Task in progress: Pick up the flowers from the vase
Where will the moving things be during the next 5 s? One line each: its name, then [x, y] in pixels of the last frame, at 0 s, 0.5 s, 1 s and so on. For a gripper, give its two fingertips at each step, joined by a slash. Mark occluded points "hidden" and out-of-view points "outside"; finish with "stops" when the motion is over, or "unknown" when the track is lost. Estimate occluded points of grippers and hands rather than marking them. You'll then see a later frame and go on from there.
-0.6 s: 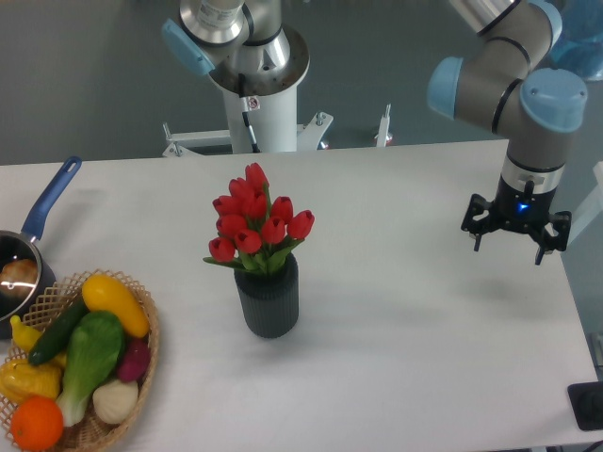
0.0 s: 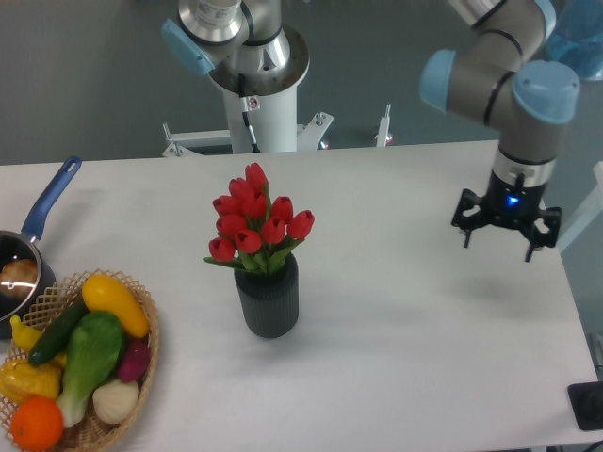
red tulip bouquet: [258, 231] [258, 231] [258, 231] [258, 231] [258, 231] [252, 234] [239, 241] [241, 228] [239, 199] [239, 166] [279, 153]
gripper: [534, 257]/[477, 245] [477, 251]/[423, 235] [402, 256]/[351, 233] [357, 252]/[310, 222] [319, 252]/[278, 218] [293, 261]/[255, 225] [256, 261]/[251, 256] [255, 253]/[255, 253] [255, 223]/[255, 223] [241, 186]/[241, 185] [286, 165]/[286, 165]

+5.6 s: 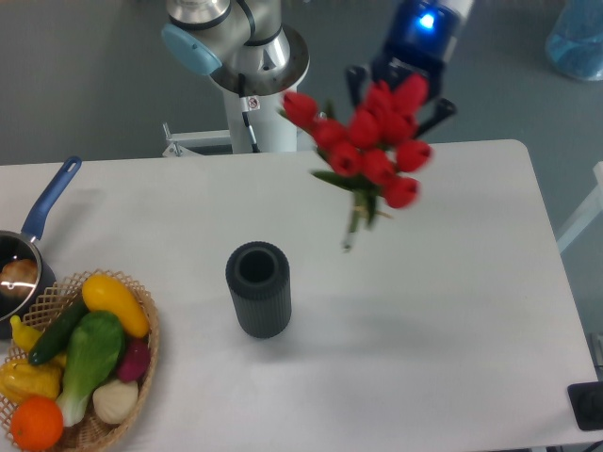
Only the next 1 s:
red tulip bouquet: [366, 153] [442, 198] [501, 233]
gripper: [364, 157]/[364, 157] [468, 207]/[468, 207] [510, 218]/[510, 218]

